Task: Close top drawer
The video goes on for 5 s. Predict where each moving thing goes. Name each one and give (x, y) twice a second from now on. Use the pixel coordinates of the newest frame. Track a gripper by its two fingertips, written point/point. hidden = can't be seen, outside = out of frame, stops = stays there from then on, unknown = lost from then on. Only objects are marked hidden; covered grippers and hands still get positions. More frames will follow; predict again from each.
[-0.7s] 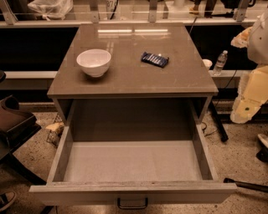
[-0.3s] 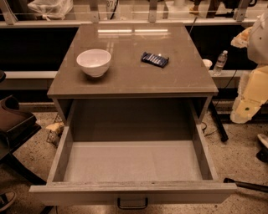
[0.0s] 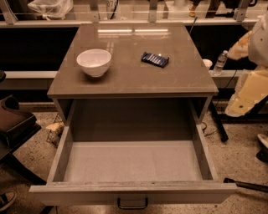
gray drawer with black handle: (133, 153) (133, 153) (133, 153) (133, 153) (133, 153) (133, 153) (133, 153) (133, 150) (133, 143) (132, 133) (132, 123)
robot gripper with yellow fingers: (229, 52)/(228, 56) (236, 87)/(234, 95) (240, 118)/(239, 126) (244, 147)/(243, 154) (247, 176)/(247, 181) (242, 200)/(242, 205) (223, 201)/(223, 206) (203, 193)/(203, 198) (196, 185)/(195, 189) (186, 170)/(186, 174) (178, 158)/(178, 162)

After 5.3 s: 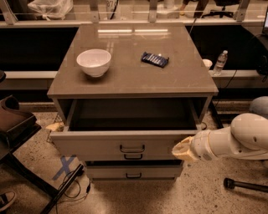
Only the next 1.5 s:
gray drawer with black handle: (132, 117) (132, 115) (132, 111) (132, 105)
robot gripper with yellow fingers: (173, 149)/(173, 153) (172, 144)/(172, 147) (171, 139)/(171, 142) (171, 134)/(171, 137)

